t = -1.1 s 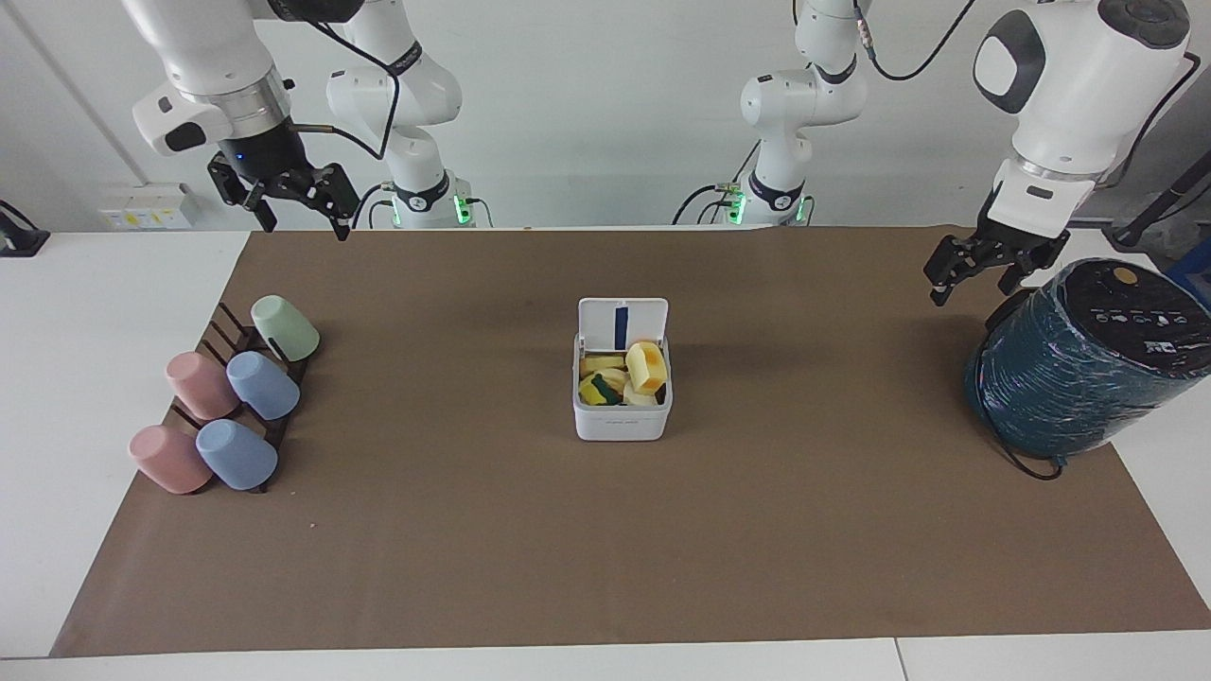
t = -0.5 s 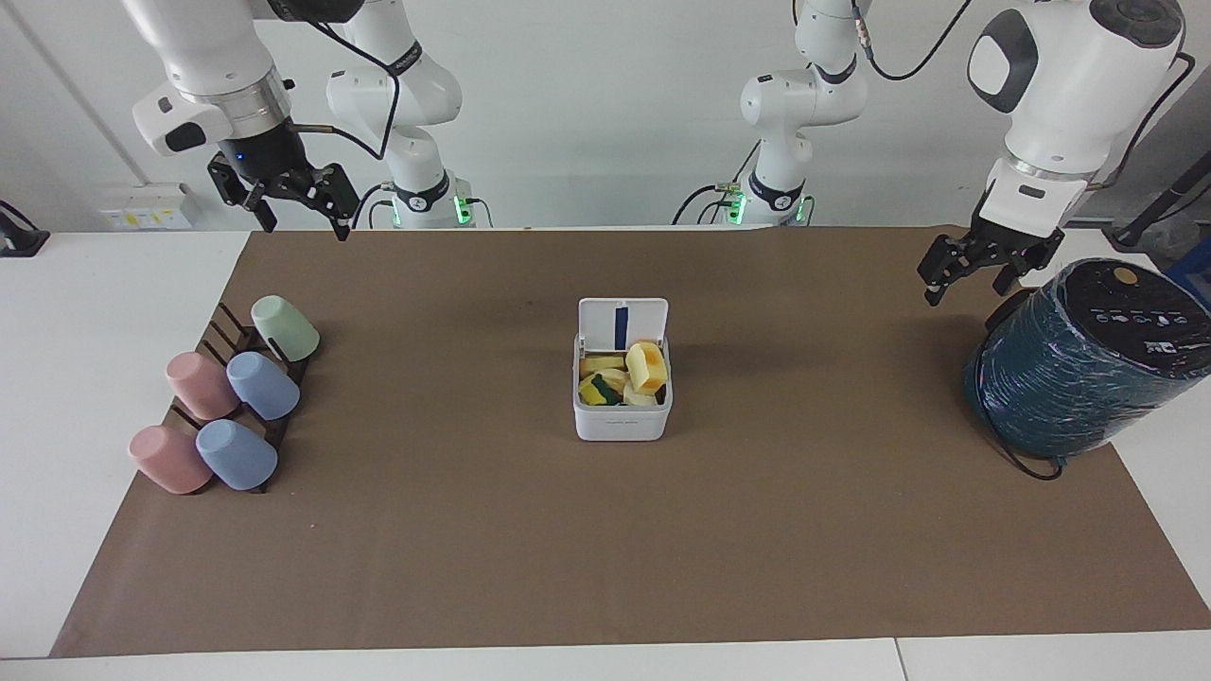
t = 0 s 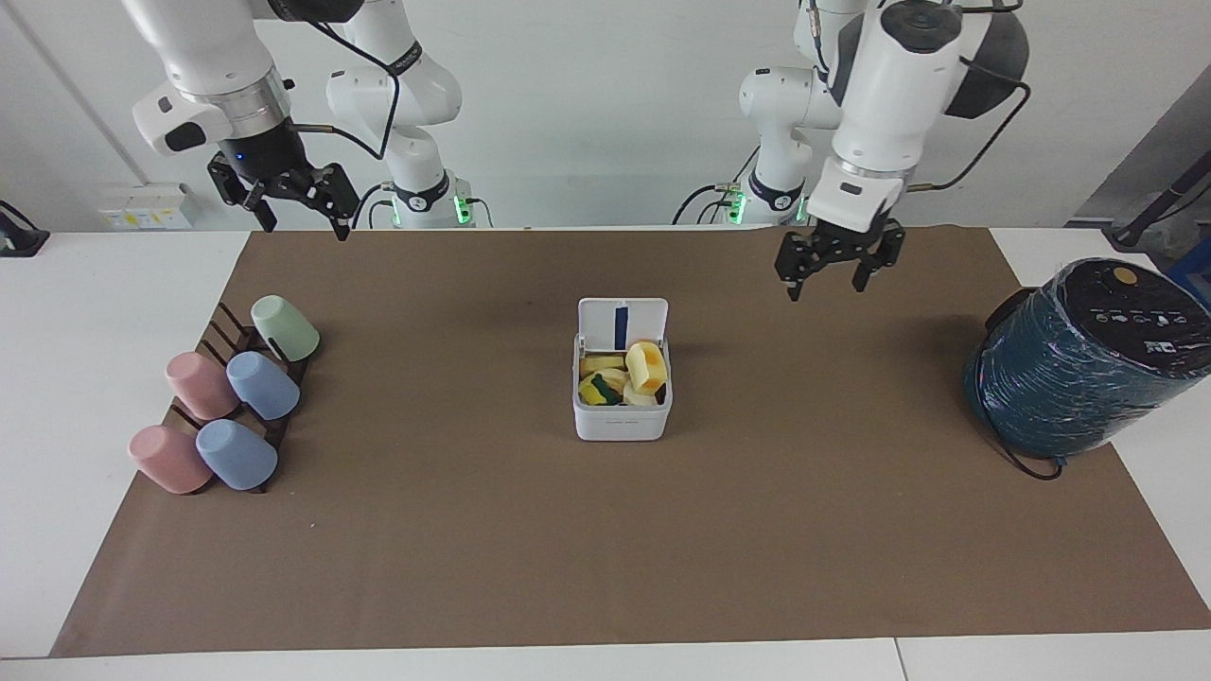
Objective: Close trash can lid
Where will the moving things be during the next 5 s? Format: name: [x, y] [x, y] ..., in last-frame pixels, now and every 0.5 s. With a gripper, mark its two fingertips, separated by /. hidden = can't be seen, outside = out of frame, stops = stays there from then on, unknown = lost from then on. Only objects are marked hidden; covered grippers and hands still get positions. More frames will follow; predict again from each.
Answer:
white trash can lid: [623, 325] [623, 325] [623, 325] [623, 328] [623, 342] [622, 357] [621, 366] stops
robot's left gripper: [801, 297]/[861, 288] [708, 283]/[732, 282] [630, 270]/[648, 271] [604, 301]/[619, 303] [619, 340]/[627, 341] [618, 364]/[624, 364] [612, 380]/[617, 380] [612, 382]/[617, 382] [620, 389]/[627, 389] [704, 402]/[711, 401] [840, 376]/[850, 375]

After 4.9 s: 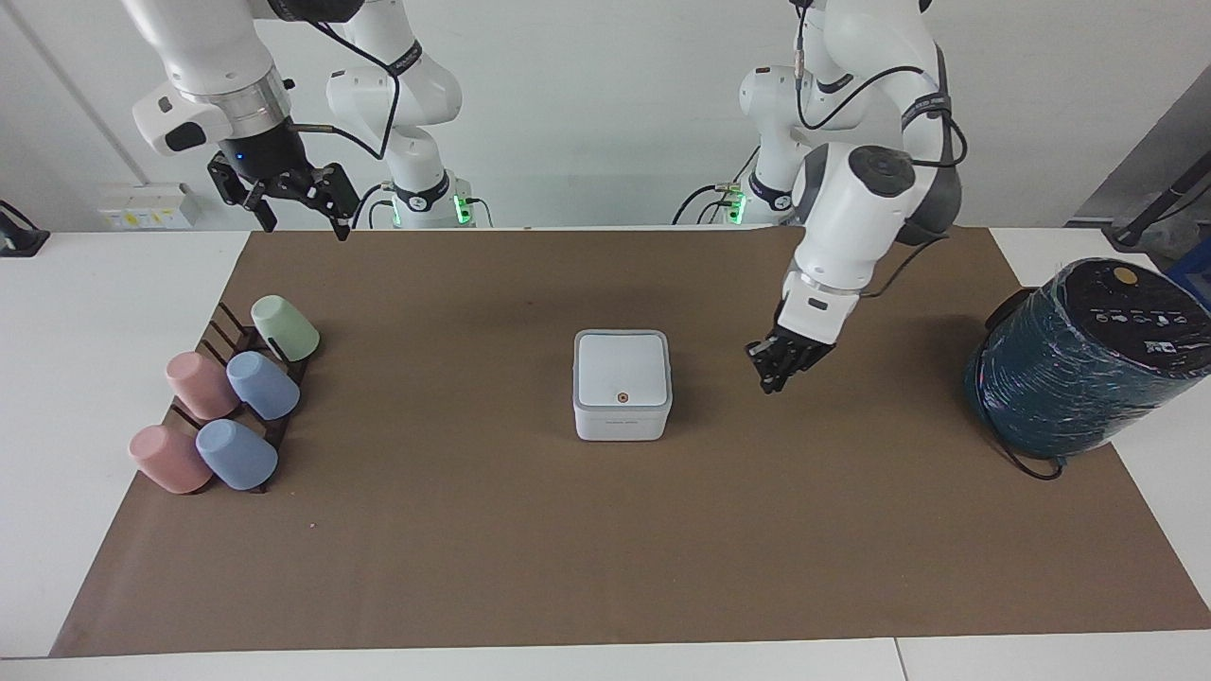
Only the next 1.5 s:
robot's left gripper: [808, 381]/[817, 379] [904, 355]/[917, 353] [920, 289]/[935, 287] [910, 266]/[948, 263]

